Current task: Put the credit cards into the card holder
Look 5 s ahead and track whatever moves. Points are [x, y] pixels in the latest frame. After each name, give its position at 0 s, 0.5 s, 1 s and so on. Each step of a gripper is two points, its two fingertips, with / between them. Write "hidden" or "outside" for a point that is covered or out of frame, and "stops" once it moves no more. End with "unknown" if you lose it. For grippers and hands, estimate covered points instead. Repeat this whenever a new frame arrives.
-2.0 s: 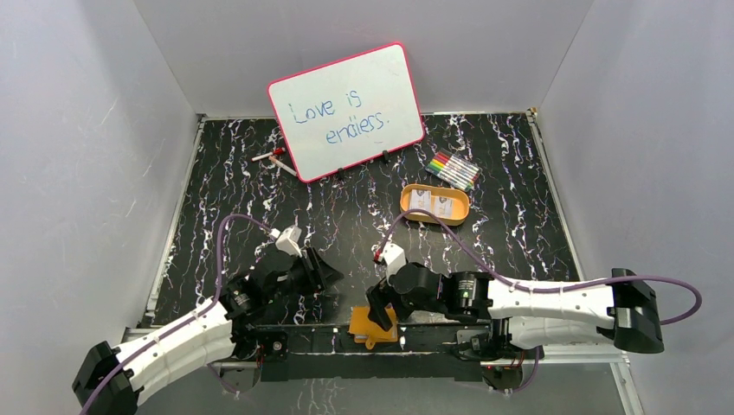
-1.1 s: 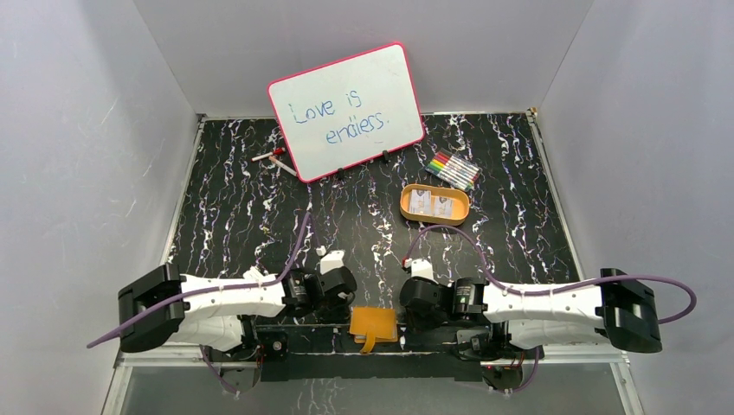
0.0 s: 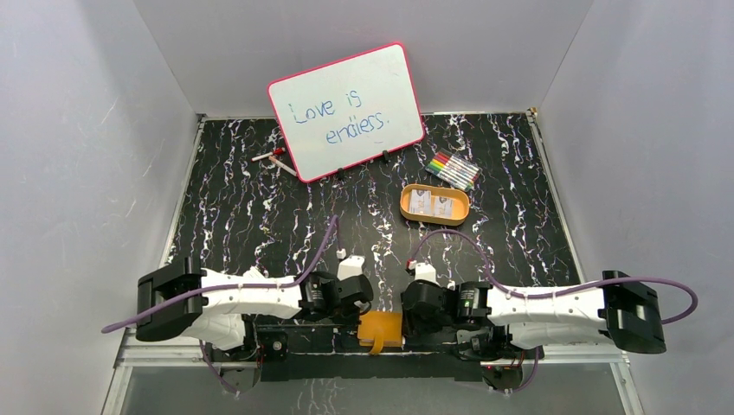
orange card holder: [381, 329] [381, 330] [381, 330] [376, 327] [372, 325] [372, 311] [377, 286] [376, 273] [373, 273] hidden hidden
robot's left gripper: [357, 318]/[360, 319] [342, 305]/[354, 306] [329, 298]/[341, 298] [323, 296]/[335, 296] [319, 295]/[331, 294] [322, 295]/[334, 294] [321, 276]/[333, 273] [333, 273]/[345, 270] [332, 272]/[344, 269] [327, 273]/[339, 270] [326, 275]/[337, 272]
robot's right gripper: [403, 330]/[414, 327] [400, 317]/[418, 307] [385, 344]/[399, 317] [384, 343]/[399, 315] [385, 324]/[387, 320] [377, 312]/[377, 312] [388, 282]/[388, 282] [379, 283]/[386, 281] [372, 290]/[392, 276] [369, 292]/[387, 275] [365, 286]/[382, 271]

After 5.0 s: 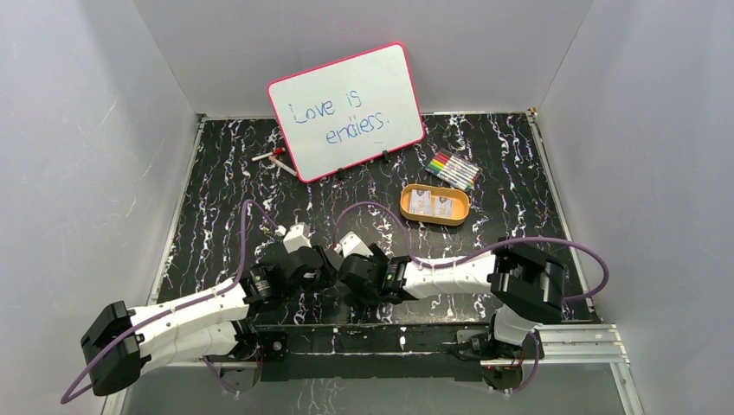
orange card holder: hidden hidden hidden hidden [372, 257] [365, 270] [365, 274] [365, 275] [366, 274] [369, 272] [373, 272]
robot's left gripper: [326, 275]/[337, 272] [325, 275]/[336, 272] [323, 275]/[335, 272] [323, 275]/[335, 271] [322, 276]/[334, 273] [323, 275]/[334, 272] [329, 273]/[339, 269] [350, 263]/[359, 259] [355, 272]/[357, 271] [360, 271]/[362, 271] [361, 272]/[363, 271]
robot's right gripper: [365, 287]/[383, 271] [383, 273]/[383, 273] [372, 283]/[389, 268] [369, 286]/[390, 266] [382, 267]/[382, 266] [368, 278]/[378, 270] [373, 260]/[386, 255] [384, 273]/[398, 271] [383, 274]/[397, 273] [377, 273]/[391, 274] [384, 267]/[398, 269]

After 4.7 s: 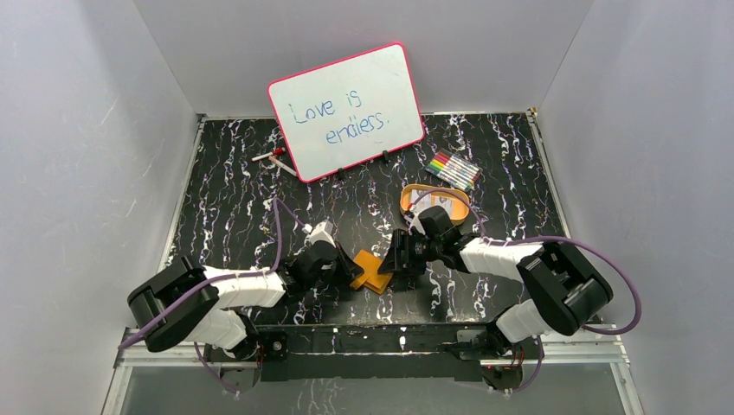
orange card holder: [370, 272] [375, 272] [380, 273] [376, 278] [370, 281] [367, 282] [365, 282] [365, 282] [373, 279] [375, 264] [387, 195]
robot's left gripper: [361, 272]/[362, 271] [362, 272]/[364, 272] [369, 272]/[370, 271] [373, 270]/[375, 270] [362, 274]/[366, 273] [348, 281]/[357, 279] [333, 288]/[345, 285] [344, 287]/[355, 284] [356, 285]/[365, 282] [342, 274]/[357, 269] [342, 212]/[365, 197]
robot's right gripper: [378, 271]/[392, 274] [385, 261]/[399, 263] [381, 272]/[392, 272] [382, 287]/[388, 289] [379, 278]/[387, 283] [377, 277]/[386, 282] [373, 276]/[382, 280] [370, 276]/[381, 280] [372, 283]/[376, 285] [376, 269]/[378, 269] [385, 209]/[388, 207]

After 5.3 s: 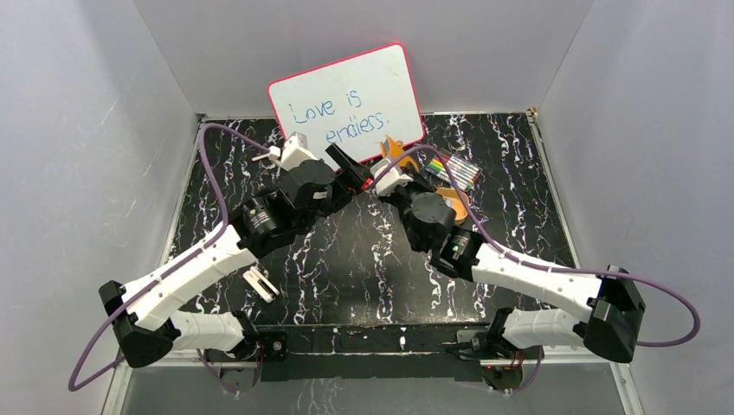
orange card holder: [397, 156] [402, 152] [408, 161] [405, 163] [390, 169] [382, 169] [375, 169] [364, 175] [351, 224] [360, 282] [355, 291]
robot's left gripper: [344, 190]/[370, 169] [324, 159]/[345, 137] [361, 176]/[385, 165] [356, 179]/[379, 169] [355, 171]/[378, 158] [363, 173]/[377, 166] [372, 172]/[376, 171] [352, 173]/[357, 173] [337, 229]/[339, 233] [343, 286]/[342, 293] [348, 283]/[346, 291]
robot's right gripper: [402, 165]/[405, 163] [403, 158]/[405, 156] [414, 163]/[416, 162] [410, 166]/[412, 165] [391, 172]/[393, 171] [385, 173]/[387, 172] [385, 171]/[387, 170] [361, 206]/[379, 176] [374, 234]/[389, 193] [384, 295]/[382, 252] [370, 310]/[363, 272]

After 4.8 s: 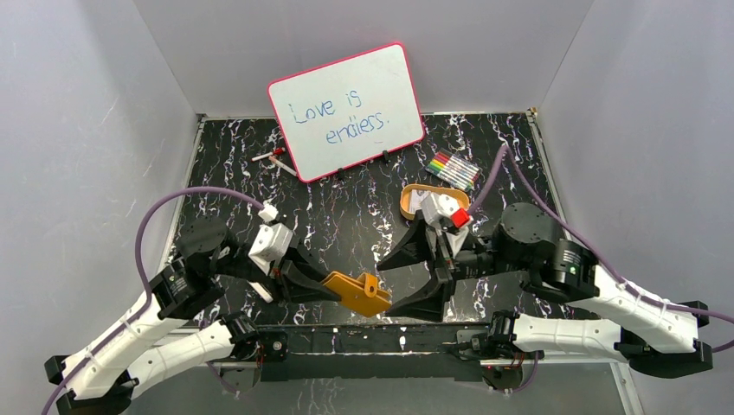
orange card holder: [357, 293] [351, 286] [342, 273] [351, 208] [393, 174] [400, 181] [389, 189] [384, 190] [378, 192] [368, 199] [361, 204]
robot's left gripper: [345, 288]/[343, 295] [342, 281]/[340, 289] [341, 253]/[335, 296] [282, 210]/[299, 217] [337, 190]/[352, 180] [352, 181]/[353, 169] [370, 192]/[370, 182] [380, 196]/[379, 191] [383, 196]/[382, 195] [369, 202]/[369, 201] [357, 212]/[358, 211]
robot's right gripper: [381, 309]/[374, 269] [363, 302]/[360, 274] [357, 286]/[357, 282] [355, 225]/[357, 222] [395, 183]/[397, 183] [407, 196]/[408, 196] [394, 200]/[394, 200] [391, 199]/[391, 199] [388, 200]/[388, 200] [399, 197]/[407, 194] [392, 207]/[404, 204]

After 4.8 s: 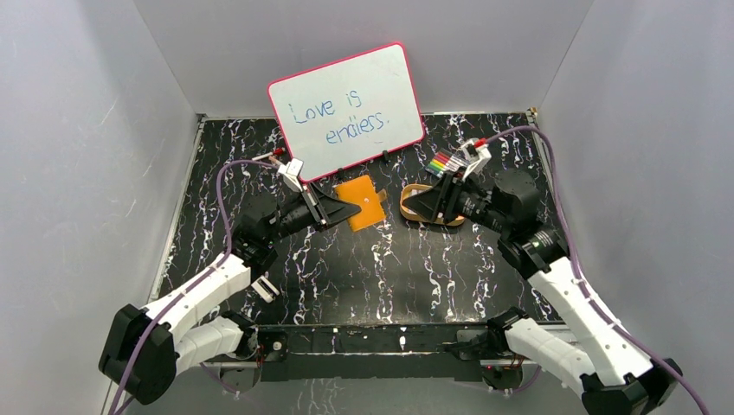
robot's right gripper: [403, 200]/[413, 197] [381, 207]/[392, 203] [379, 204]/[386, 202] [376, 203]/[385, 201] [379, 200]/[382, 200] [378, 200]/[382, 200] [380, 200]/[380, 200] [381, 201]/[381, 201] [377, 203]/[377, 203] [370, 206]/[370, 206] [368, 203]/[368, 203]

